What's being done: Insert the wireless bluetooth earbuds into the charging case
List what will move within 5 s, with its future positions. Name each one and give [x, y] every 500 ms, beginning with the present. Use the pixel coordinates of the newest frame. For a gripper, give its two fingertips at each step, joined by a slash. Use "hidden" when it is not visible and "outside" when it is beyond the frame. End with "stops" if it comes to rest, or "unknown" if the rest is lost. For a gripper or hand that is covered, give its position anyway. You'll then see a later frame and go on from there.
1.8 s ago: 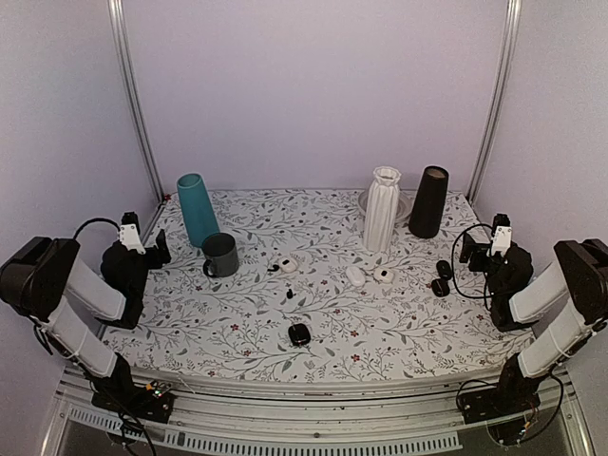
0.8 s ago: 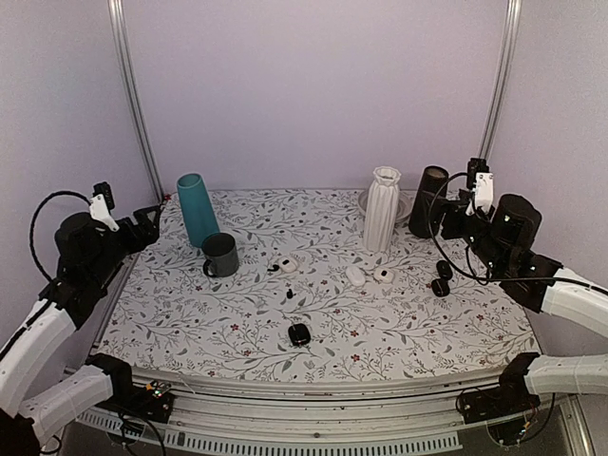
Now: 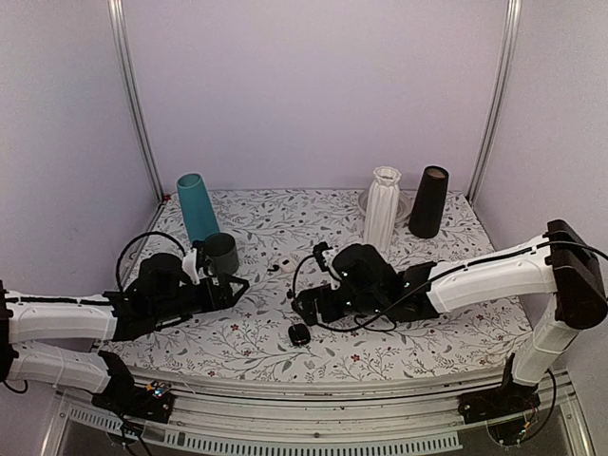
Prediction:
black charging case: [299, 334] hidden hidden [293, 304] [292, 301] [293, 307] [295, 319] [293, 322] [298, 323] [300, 307] [299, 301]
robot's left gripper: [224, 290]/[248, 284] [220, 279]/[244, 271] [215, 269]/[239, 262] [229, 267]/[250, 266] [261, 275]/[268, 307] [283, 283]/[289, 333] [299, 294]/[297, 339] [303, 312]/[299, 343] [309, 325]/[307, 337] [307, 306]/[307, 315] [300, 308]/[299, 317]
robot's right gripper: [292, 307]/[327, 296] [282, 343]/[312, 332] [297, 340]/[314, 333] [295, 336]/[310, 329] [295, 309]/[304, 302] [301, 322]/[301, 318] [307, 331]/[304, 328] [306, 333]/[302, 330] [306, 335]/[302, 331] [306, 311]/[316, 290] [302, 285]/[320, 265]

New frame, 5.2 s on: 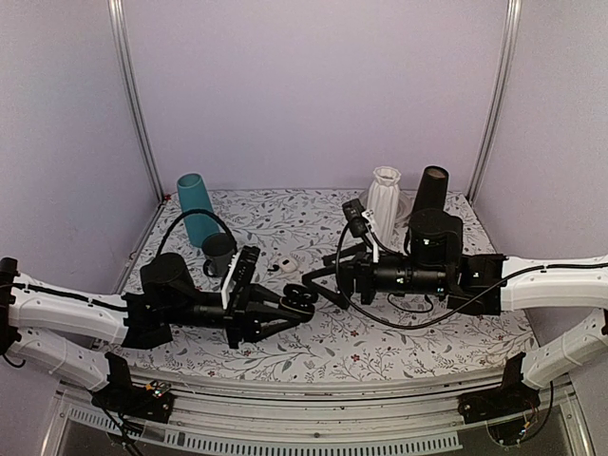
black charging case: [298, 301] [268, 266] [218, 247] [213, 249] [214, 249] [215, 249] [230, 259] [249, 273] [269, 286] [279, 296] [283, 303]
black earbud: hidden [290, 294] [290, 294] hidden hidden hidden hidden hidden [308, 322] [310, 323] [314, 325]
robot's left gripper: [300, 311]/[299, 320] [267, 274]/[269, 279] [221, 253]/[225, 255] [216, 255]/[220, 257] [217, 257]/[221, 258] [216, 256]/[220, 257] [234, 267]/[238, 269] [256, 284]/[260, 287] [273, 299]/[277, 306] [280, 304]/[282, 313] [278, 303]/[279, 313]
robot's right gripper: [304, 278]/[325, 261] [306, 256]/[332, 244] [282, 285]/[311, 280] [285, 300]/[305, 296] [283, 296]/[297, 293] [290, 294]/[294, 293] [302, 307]/[306, 306] [306, 311]/[309, 310] [307, 310]/[309, 308] [310, 326]/[312, 324] [313, 319]/[315, 318]

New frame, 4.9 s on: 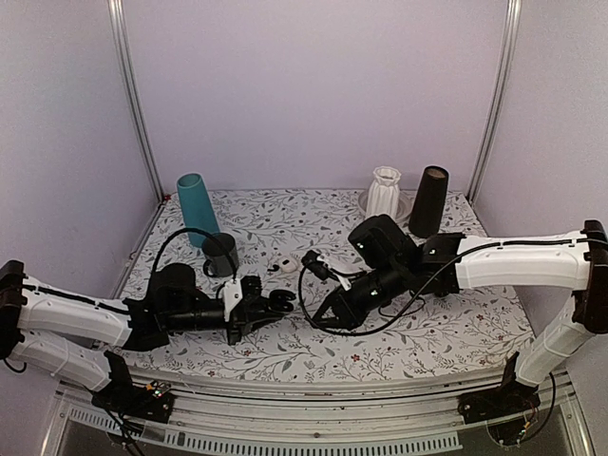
black charging case: [281, 301] [289, 309] [298, 315] [300, 319] [301, 324] [296, 315] [292, 306] [293, 305] [294, 305] [297, 309] [301, 313]
black earbud: [313, 325] [316, 326] [318, 328] [317, 332] [316, 337] [313, 329] [310, 321] [311, 316] [312, 315] stops
robot's left gripper: [279, 305]/[281, 314] [281, 310]/[281, 319] [293, 320]/[292, 329] [297, 323]/[296, 331] [297, 328]/[296, 337] [294, 318]/[295, 328] [291, 308]/[293, 318] [292, 306]/[295, 316] [293, 307]/[296, 317] [295, 313]/[297, 323] [299, 316]/[301, 327]
robot's right gripper: [314, 323]/[316, 321] [318, 310]/[320, 308] [319, 328]/[321, 325] [320, 331]/[322, 329] [317, 337]/[318, 335] [313, 333]/[315, 331] [314, 318]/[315, 318] [313, 313]/[315, 314] stops

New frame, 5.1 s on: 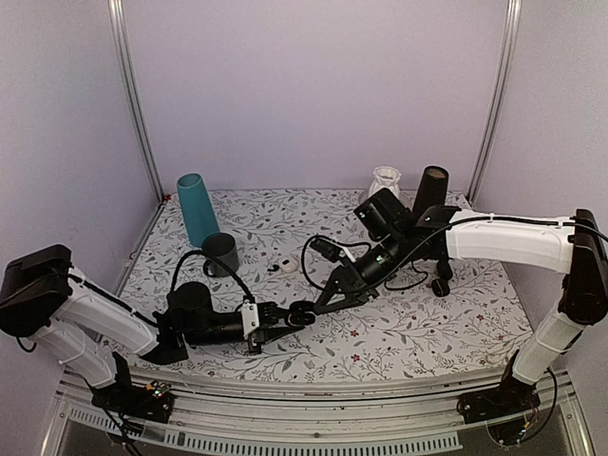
black charging case: [301, 313] [306, 319] [309, 324] [309, 325] [311, 325] [310, 326] [310, 327] [310, 327] [310, 325] [310, 322] [303, 307]
black earbud: [314, 312] [319, 319] [321, 325] [323, 329] [325, 334] [323, 336] [319, 334] [318, 333] [318, 332] [317, 329] [341, 396]
robot's left gripper: [301, 316]/[303, 327] [301, 325]/[300, 334] [308, 331]/[306, 339] [307, 332]/[305, 339] [308, 331]/[306, 338] [307, 332]/[305, 340] [309, 334]/[307, 342] [310, 334]/[307, 342] [310, 333]/[308, 341] [310, 329]/[308, 337] [308, 316]/[307, 322]
robot's right gripper: [318, 309]/[320, 310] [327, 316]/[329, 315] [326, 323]/[328, 321] [328, 328]/[329, 326] [327, 334]/[328, 333] [326, 336]/[328, 334] [324, 335]/[325, 333] [323, 336]/[325, 334] [323, 336]/[326, 334] [317, 330]/[322, 327] [313, 314]/[325, 310]

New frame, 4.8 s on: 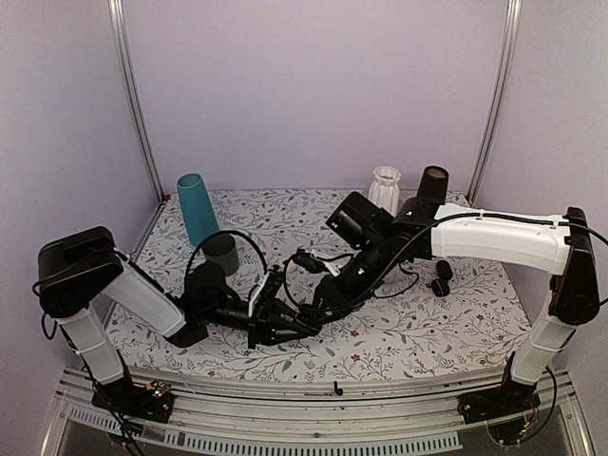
black charging case: [309, 318] [290, 283] [282, 262] [282, 260] [282, 259] [287, 264] [309, 287] [317, 298] hidden [320, 290] [321, 285]
black earbud: [337, 388] [350, 412] [354, 421] hidden hidden hidden hidden hidden hidden hidden hidden
robot's left gripper: [309, 327]/[308, 334] [292, 291]/[293, 297] [283, 271]/[285, 275] [282, 268]/[285, 273] [283, 268]/[285, 272] [285, 272]/[287, 277] [309, 290]/[310, 295] [320, 303]/[321, 310] [322, 303]/[322, 310] [322, 300]/[323, 306] [323, 291]/[324, 296]
robot's right gripper: [311, 323]/[319, 320] [345, 316]/[361, 311] [354, 409]/[369, 402] [353, 424]/[367, 416] [353, 422]/[359, 418] [361, 400]/[366, 397] [358, 330]/[364, 327] [345, 293]/[351, 290] [341, 295]/[346, 291] [340, 297]/[344, 294] [336, 277]/[341, 275]

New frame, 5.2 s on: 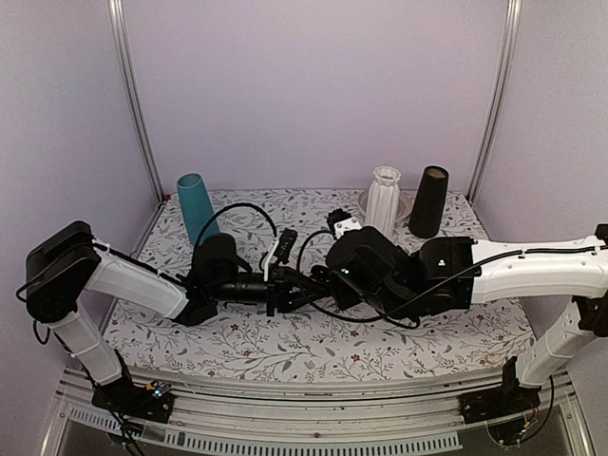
black charging case: [321, 280] [321, 275] [321, 269] [317, 266] [316, 265] [310, 256] [311, 256] [312, 257] [311, 258] [309, 256] [307, 254]
black earbud: hidden hidden hidden hidden hidden hidden [326, 255] [324, 255] [321, 256] [317, 254] [312, 253]
robot's left gripper: [322, 288]/[323, 292] [324, 283]/[324, 287] [322, 276]/[321, 278] [318, 273]/[317, 276] [316, 273]/[316, 276] [312, 264]/[311, 268] [311, 263]/[311, 267] [312, 266]/[312, 270] [313, 268]/[313, 272] [312, 268]/[312, 272] [309, 261]/[310, 267]
robot's right gripper: [337, 269]/[342, 267] [338, 259]/[343, 257] [334, 253]/[339, 251] [333, 255]/[338, 252] [329, 260]/[334, 257] [324, 272]/[331, 268] [325, 269]/[332, 265] [326, 262]/[334, 258] [323, 260]/[331, 256] [317, 255]/[331, 251] [317, 243]/[334, 243]

